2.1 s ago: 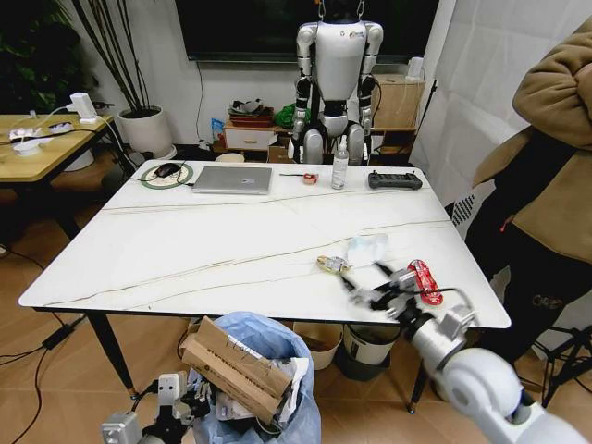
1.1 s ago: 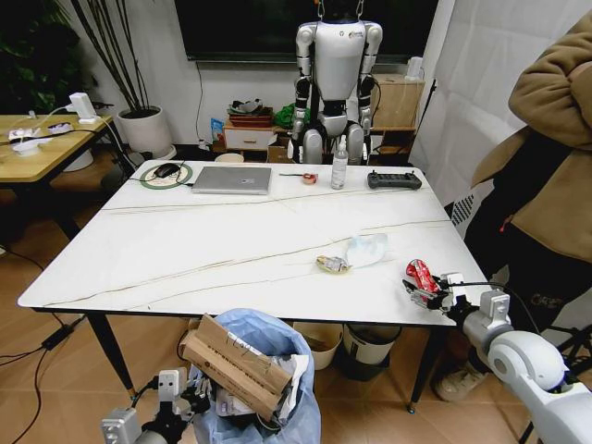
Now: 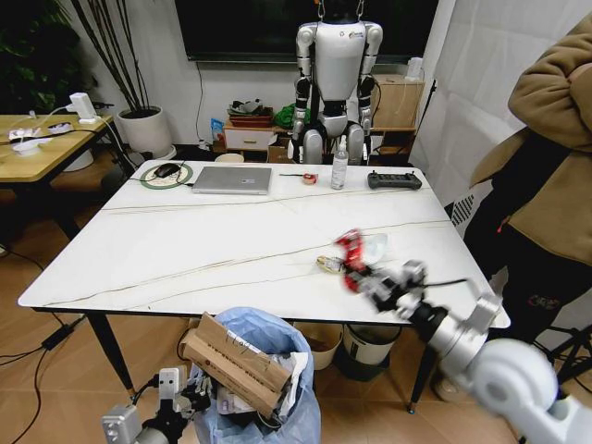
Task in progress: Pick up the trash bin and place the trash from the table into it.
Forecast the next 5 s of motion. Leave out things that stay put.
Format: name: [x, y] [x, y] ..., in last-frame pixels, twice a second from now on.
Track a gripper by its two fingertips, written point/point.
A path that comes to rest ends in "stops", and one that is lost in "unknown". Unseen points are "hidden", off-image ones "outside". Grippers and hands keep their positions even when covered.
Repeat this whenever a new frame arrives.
crushed red soda can: [352, 261] [299, 297] [284, 314] [273, 327] [274, 331] [267, 344] [267, 346] [267, 349] [266, 350] stops
robot's right gripper: [350, 262]/[346, 265] [269, 325]/[266, 330] [263, 327]/[259, 332] [274, 323]/[270, 328] [270, 337]/[266, 344] [267, 345]/[262, 353] [270, 342]/[261, 357] [280, 332]/[260, 368] [287, 315]/[262, 356] [334, 245]/[309, 265] [344, 253]/[323, 272]

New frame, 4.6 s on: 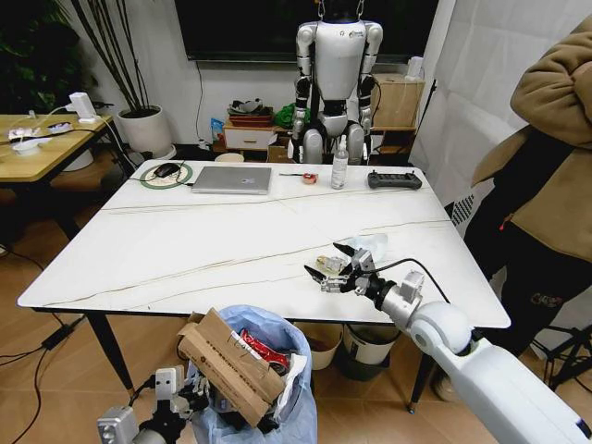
yellow snack wrapper: [333, 265] [332, 265] [330, 265] [326, 261] [304, 255] [266, 300] [254, 332] [259, 335] [261, 341] stops
robot's right gripper: [333, 248]/[310, 269] [345, 252]/[324, 271] [339, 260]/[325, 271] [331, 268]/[329, 270] [314, 263]/[314, 263] [273, 323]/[273, 324] [265, 343]/[265, 343] [268, 343]/[266, 346] [281, 317]/[266, 345] [353, 231]/[327, 245] [388, 228]/[363, 236]

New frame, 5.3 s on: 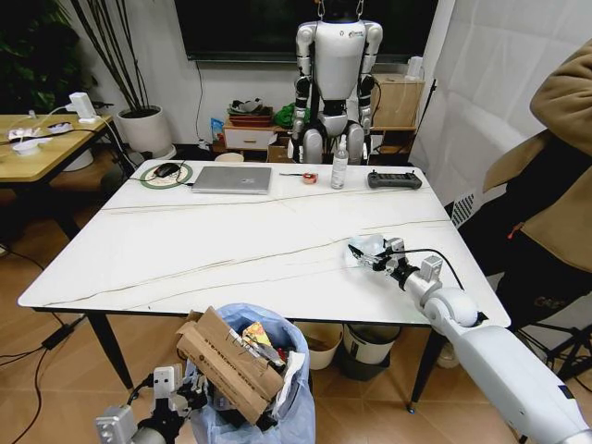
trash bin with blue liner: [250, 378] [249, 379] [250, 379] [250, 378] [249, 378] [248, 379] [242, 388] [236, 393] stops
yellow snack wrapper: [260, 340] [259, 341] [261, 342] [262, 345] [262, 345] [261, 346] [256, 354] [251, 359] stops
light blue face mask: [365, 250] [355, 250] [347, 243] [288, 273] [245, 334] [239, 369] [233, 386] [226, 399] [227, 412] [230, 412] [233, 413]
robot's left gripper: [212, 362]/[212, 362] [211, 362]/[211, 362] [212, 362]/[212, 362] [211, 362]/[211, 362] [210, 361]/[211, 361] [211, 363]/[211, 363] [201, 375]/[202, 375] [194, 381]/[194, 381] stops
robot's right gripper: [374, 239]/[353, 247] [368, 243]/[359, 246] [364, 244]/[364, 244] [300, 243]/[300, 243] [263, 326]/[263, 326] [256, 350]/[256, 350] [249, 366]/[249, 366] [245, 375]/[245, 376] [257, 365]/[245, 391] [268, 356]/[246, 403] [270, 358]/[248, 405]

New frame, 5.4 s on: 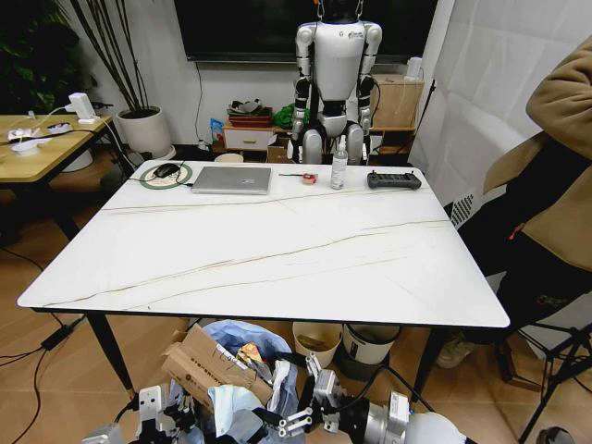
light blue face mask: [236, 413] [236, 411] [237, 408] [237, 410] [236, 415] [236, 420] [234, 422] [231, 424] [229, 425] stops
robot's left gripper: [197, 384]/[197, 384] [196, 381]/[197, 381] [197, 379]/[197, 379] [202, 376]/[202, 376] [207, 370]/[207, 370] [211, 376]/[211, 376] [202, 381]/[202, 381] [202, 381]/[202, 381] [202, 377]/[202, 377] [202, 379]/[202, 379] [198, 381]/[199, 381]
robot's right gripper: [277, 358]/[255, 405] [291, 367]/[271, 416] [341, 342]/[316, 381] [406, 313]/[373, 329] [452, 334]/[415, 339] [464, 357]/[426, 360] stops

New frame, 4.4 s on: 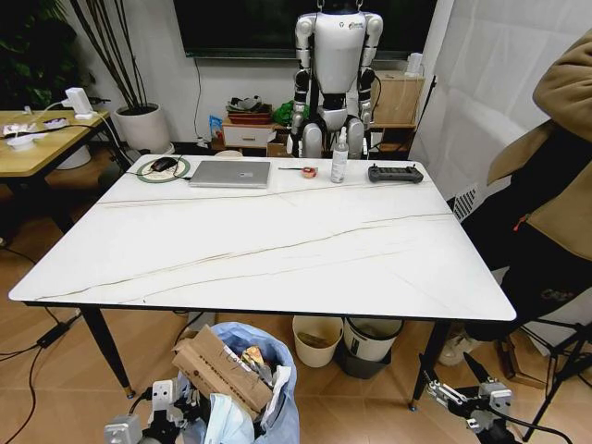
trash bin with blue liner: [237, 394] [234, 395] [231, 396] [227, 397] [225, 398] [225, 398] [224, 398] [220, 400] [214, 402] [207, 404] [205, 403]
yellow snack wrapper: [255, 362] [253, 364] [249, 366] [245, 368] [242, 370] [242, 370] [242, 371] [238, 373] [230, 376] [224, 379] [221, 378]
light blue face mask: [228, 424] [226, 425] [223, 426] [220, 427] [217, 428] [216, 428] [216, 429] [213, 429] [208, 427] [202, 430] [200, 429]
robot's left gripper: [202, 378]/[202, 378] [199, 380]/[199, 380] [196, 381]/[196, 381] [192, 385]/[192, 385] [190, 386]/[190, 386] [189, 386]/[189, 386] [189, 387]/[189, 387] [187, 389]/[187, 389] [182, 394]/[183, 394] [175, 398]/[175, 398] [174, 397]/[174, 397]

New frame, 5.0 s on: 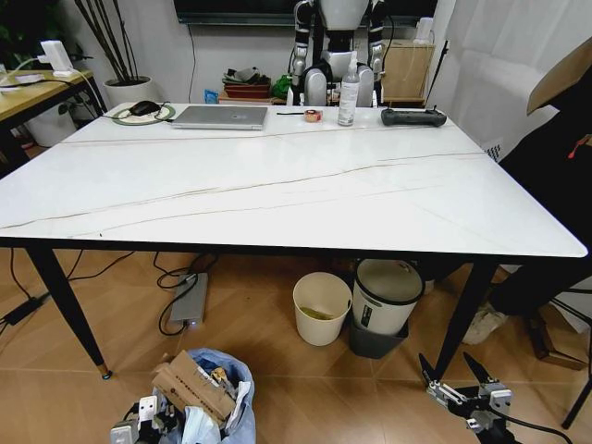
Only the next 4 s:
robot's left gripper: [174, 397]/[174, 397] [171, 396]/[171, 396] [180, 388]/[180, 388] [180, 394]/[180, 394] [178, 397]/[178, 397] [171, 397]/[179, 396] [161, 403]/[181, 399] [151, 410]/[175, 407] [167, 363]/[205, 370]

